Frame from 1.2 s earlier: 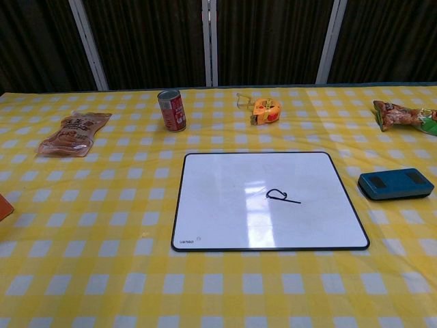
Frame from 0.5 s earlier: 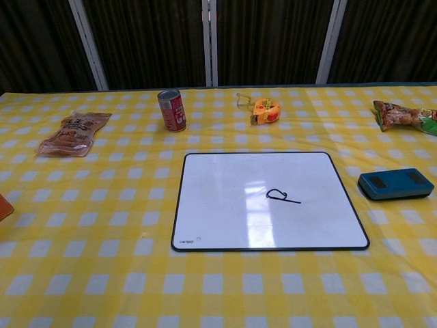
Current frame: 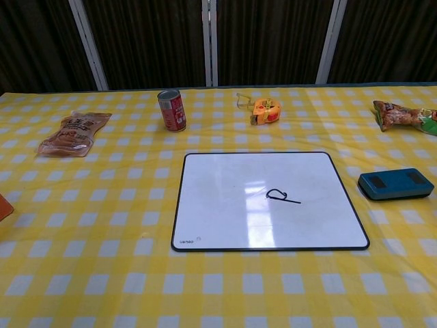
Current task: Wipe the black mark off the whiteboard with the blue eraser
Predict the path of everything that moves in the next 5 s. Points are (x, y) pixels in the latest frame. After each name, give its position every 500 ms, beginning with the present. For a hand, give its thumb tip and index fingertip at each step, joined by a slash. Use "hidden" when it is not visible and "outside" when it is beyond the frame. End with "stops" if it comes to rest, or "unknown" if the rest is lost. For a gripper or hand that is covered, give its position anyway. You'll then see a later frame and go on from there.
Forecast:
blue eraser: (396, 184) (396, 184) (396, 184) (396, 184) (396, 185) (370, 173) (326, 166) (251, 196) (242, 205) (272, 193) (300, 175)
robot hand: outside (436, 197)/(426, 153) (431, 202)/(401, 161) (412, 197)/(388, 162) (412, 202)/(391, 169) (381, 189)/(368, 159) (334, 182)/(326, 153) (262, 210)/(252, 181) (254, 219)/(243, 192) (284, 206)/(273, 180) (310, 189)/(302, 163)

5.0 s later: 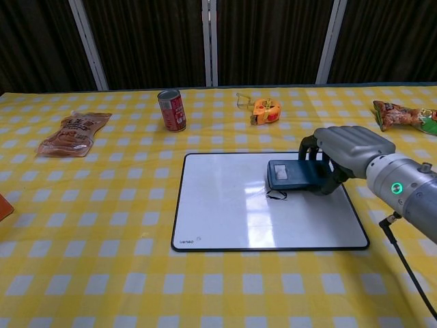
blue eraser: (300, 175) (280, 180) (259, 194) (269, 189) (299, 175) (283, 187) (289, 179) (357, 154) (398, 169) (394, 182) (394, 184)
robot hand: (310, 189)/(302, 163) (289, 195)/(282, 168) (269, 209)/(261, 181) (278, 204)/(270, 176) (308, 190)/(300, 163) (292, 201)/(284, 174) (298, 193)/(290, 165) (365, 170)/(357, 141) (412, 185)/(397, 145) (417, 199)/(391, 144) outside

